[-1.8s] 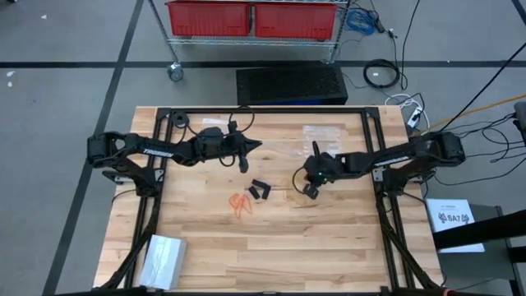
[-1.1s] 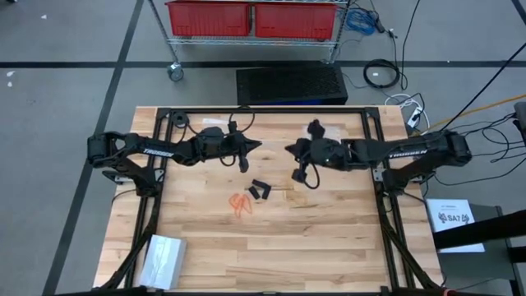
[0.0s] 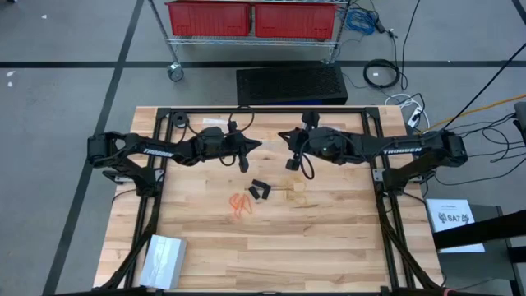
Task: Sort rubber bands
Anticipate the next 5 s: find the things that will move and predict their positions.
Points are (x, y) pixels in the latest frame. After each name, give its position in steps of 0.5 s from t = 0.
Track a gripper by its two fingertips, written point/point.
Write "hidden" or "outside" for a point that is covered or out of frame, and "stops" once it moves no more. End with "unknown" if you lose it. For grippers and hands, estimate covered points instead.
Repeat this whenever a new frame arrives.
yellow rubber band: (276, 137) (274, 140) (275, 146) (279, 150) (280, 151) (280, 151) (276, 147) stops
yellow rubber band: (298, 188) (298, 188) (298, 188) (298, 188) (298, 188) (298, 188) (298, 188) (298, 188) (298, 188) (288, 172) (278, 156)
robot's right gripper: (279, 134)/(279, 134) (276, 136)/(276, 136) (277, 145)/(277, 145) (281, 145)/(281, 145) (284, 153)/(284, 152) (285, 154)/(286, 148) (297, 182)/(298, 181) (295, 183)/(298, 175) (297, 177)/(297, 177) (288, 173)/(288, 173) (278, 150)/(278, 150)

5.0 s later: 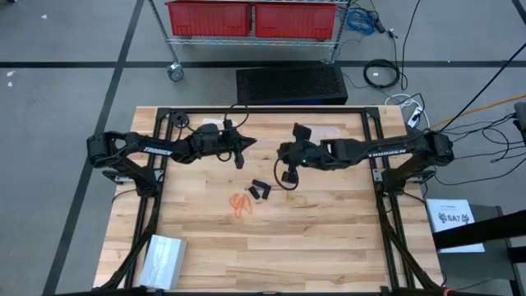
yellow rubber band: (278, 156) (275, 139) (275, 134) (276, 133) (276, 139) (276, 145) hidden hidden (282, 154) hidden hidden
robot's right gripper: (278, 150)/(278, 150) (278, 133)/(278, 133) (279, 128)/(279, 128) (278, 128)/(278, 128) (279, 131)/(279, 131) (278, 140)/(278, 140) (275, 143)/(275, 143) (273, 146)/(273, 146) (272, 147)/(274, 140) (274, 149)/(274, 146) (272, 151)/(272, 151)

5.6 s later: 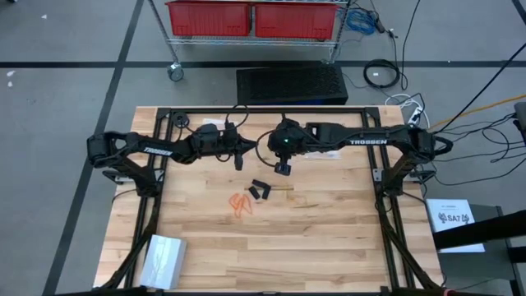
yellow rubber band: hidden hidden hidden hidden (288, 161) (288, 162) (288, 163) (290, 160) (291, 157) (282, 150) (268, 148)
robot's left gripper: (258, 144)/(258, 144) (258, 144)/(258, 144) (258, 143)/(258, 143) (258, 144)/(258, 144) (257, 144)/(257, 144) (245, 143)/(245, 143) stops
robot's right gripper: (271, 150)/(271, 150) (271, 145)/(271, 145) (275, 147)/(275, 146) (277, 145)/(278, 139) (284, 141)/(285, 139) (282, 155)/(284, 149) (277, 152)/(281, 142) (277, 152)/(279, 148) (286, 159)/(286, 159) (287, 143)/(287, 143) (268, 145)/(268, 145)

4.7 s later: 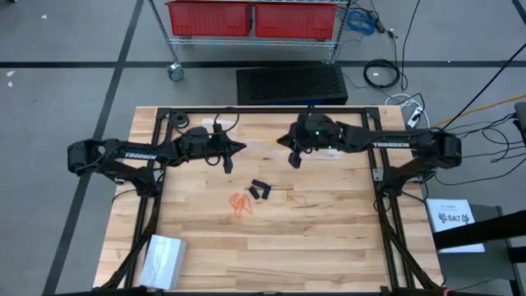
yellow rubber band: (276, 146) (262, 149) (263, 153) (266, 153) (270, 151) (272, 148) stops
robot's left gripper: (246, 146)/(246, 146) (246, 144)/(246, 144) (246, 144)/(246, 144) (247, 144)/(247, 144) (254, 142)/(254, 142) (254, 139)/(254, 139) (254, 138)/(254, 138) (254, 139)/(254, 139) stops
robot's right gripper: (277, 141)/(277, 141) (263, 145)/(263, 145) (259, 149)/(259, 149) (264, 149)/(266, 143) (267, 150)/(269, 144) (275, 154)/(276, 146) (297, 156)/(299, 148) (291, 152)/(295, 145) (288, 146)/(288, 146) (287, 144)/(287, 144) (295, 152)/(296, 149)

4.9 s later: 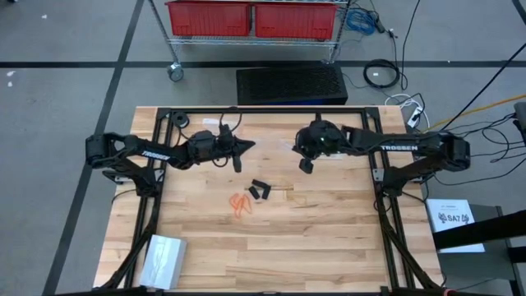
robot's right gripper: (292, 149)/(293, 148) (303, 170)/(304, 163) (287, 183)/(287, 183) (284, 178)/(284, 178) (285, 183)/(285, 183) (298, 191)/(298, 191) (300, 204)/(300, 204) (298, 202)/(298, 199) (292, 204)/(295, 194) (291, 205)/(294, 198) (292, 203)/(292, 203)

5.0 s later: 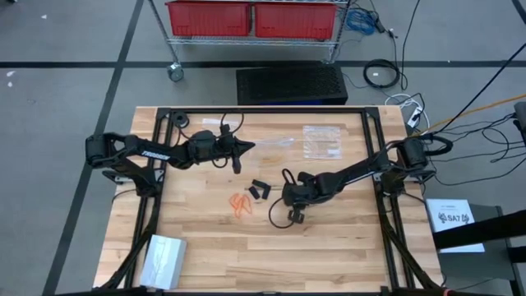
robot's right gripper: (292, 203)/(292, 203) (282, 185)/(282, 185) (274, 154)/(274, 154) (274, 131)/(274, 131) (277, 125)/(277, 125) (278, 126)/(278, 126) (280, 128)/(280, 128) (280, 128)/(280, 128) (280, 127)/(280, 127) (280, 129)/(280, 129) (280, 131)/(280, 131)

